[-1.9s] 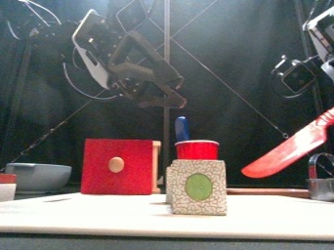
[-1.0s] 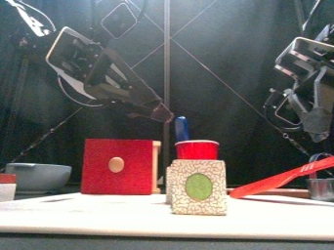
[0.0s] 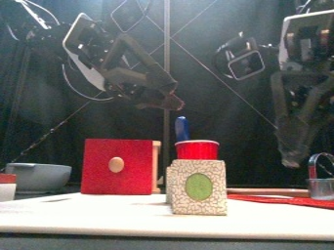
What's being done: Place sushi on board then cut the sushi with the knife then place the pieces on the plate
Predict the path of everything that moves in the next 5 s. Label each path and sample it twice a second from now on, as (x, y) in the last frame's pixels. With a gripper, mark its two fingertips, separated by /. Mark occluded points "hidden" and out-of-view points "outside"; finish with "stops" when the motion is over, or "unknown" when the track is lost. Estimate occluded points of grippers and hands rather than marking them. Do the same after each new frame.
sushi piece with red centre: hidden hidden hidden hidden hidden (239, 145) (253, 153) (241, 175) (239, 182) (239, 184) (239, 184)
left gripper: (176, 86)/(183, 106) (168, 89)/(172, 109) (149, 90)/(152, 110) (131, 97)/(135, 115) (123, 108)/(127, 124) (122, 111)/(125, 127) (121, 115)/(124, 131) (123, 124)/(124, 137) stops
right gripper: (292, 166)/(286, 163) (247, 143)/(243, 141) (209, 148)/(206, 144) (194, 168)/(191, 162) (193, 185)/(191, 180) (228, 154)/(227, 152) (257, 151)/(255, 149) (249, 180)/(240, 174) (250, 178)/(233, 171) (238, 146)/(230, 152) (208, 147)/(209, 156)

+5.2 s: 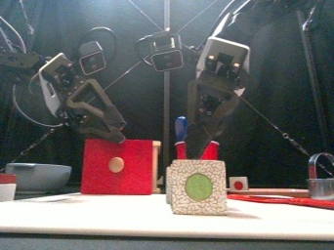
sushi piece with green centre: (185, 186) (185, 186) (185, 186) (196, 185) (223, 184) (250, 183) (253, 183) (251, 183) stops
left gripper: (124, 126)/(123, 140) (122, 126)/(122, 140) (121, 127)/(121, 140) (120, 127)/(120, 140) (121, 127)/(120, 141) (121, 127)/(121, 141) (124, 128)/(123, 141) (127, 128)/(126, 142) (129, 126)/(127, 140) (124, 116)/(123, 132) (119, 106)/(119, 125)
right gripper: (193, 162)/(194, 168) (191, 172)/(192, 174) (189, 181)/(190, 180) (199, 186)/(200, 183) (224, 185)/(227, 182) (249, 183)/(253, 181) (244, 168)/(246, 170) (233, 150)/(232, 158) (222, 141)/(220, 152) (214, 156)/(212, 161) (205, 171)/(204, 171)

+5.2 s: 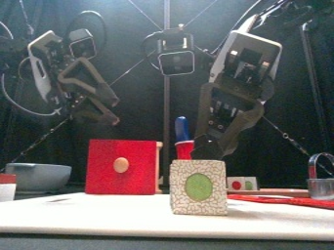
sushi piece with red centre: (192, 186) hidden (265, 156) (265, 167) (265, 179) (265, 183) stops
sushi piece with green centre: (199, 187) (199, 187) (199, 187) (199, 187) (199, 187) (199, 187) (199, 187) (207, 179) (219, 166) (230, 154) (271, 151)
left gripper: (117, 103)/(117, 122) (115, 98)/(116, 118) (112, 109)/(112, 127) (111, 113)/(112, 131) (111, 117)/(111, 134) (111, 118)/(111, 135) (113, 116)/(113, 134) (114, 115)/(114, 133) (114, 115)/(114, 133) (114, 115)/(113, 133) (113, 117)/(112, 135)
right gripper: (202, 176)/(201, 174) (204, 184)/(202, 180) (266, 152)/(266, 151) (264, 162)/(268, 161) (262, 171)/(270, 170) (256, 150)/(261, 155) (232, 143)/(234, 146) (224, 147)/(224, 147) (230, 146)/(229, 145) (237, 146)/(234, 144) (274, 149)/(272, 147)

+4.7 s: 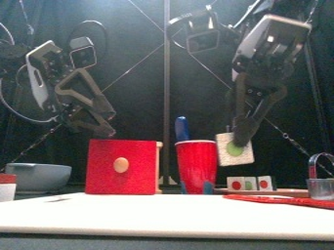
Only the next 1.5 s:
sushi piece with green centre: (235, 149) (281, 156) (284, 174) (282, 181)
right gripper: (239, 146)/(236, 143) (284, 154)/(283, 152) (286, 174)/(286, 172) (284, 180)/(286, 177)

